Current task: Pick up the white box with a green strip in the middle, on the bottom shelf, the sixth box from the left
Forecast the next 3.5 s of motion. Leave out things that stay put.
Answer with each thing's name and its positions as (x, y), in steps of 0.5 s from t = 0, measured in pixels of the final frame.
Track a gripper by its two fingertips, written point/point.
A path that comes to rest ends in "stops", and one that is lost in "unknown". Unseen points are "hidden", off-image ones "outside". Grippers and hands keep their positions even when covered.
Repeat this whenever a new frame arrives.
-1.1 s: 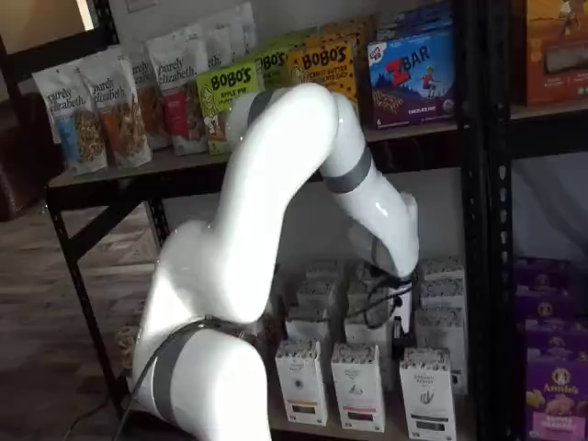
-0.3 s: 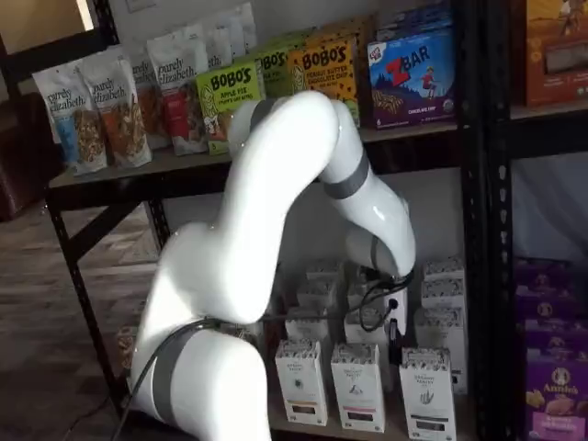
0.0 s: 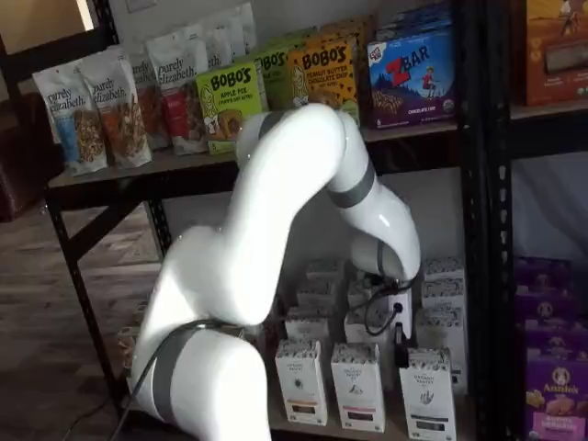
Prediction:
white box with green strip: (428, 395) (428, 395) (428, 395) (428, 395) (427, 395) (422, 395) (413, 396) (401, 397)
gripper: (403, 363)/(404, 333) (412, 375)/(413, 346) (418, 384)/(419, 355) (418, 382)/(419, 359) (418, 380)/(418, 362) (416, 380)/(417, 364) (402, 380)/(402, 363) (385, 379)/(387, 361)

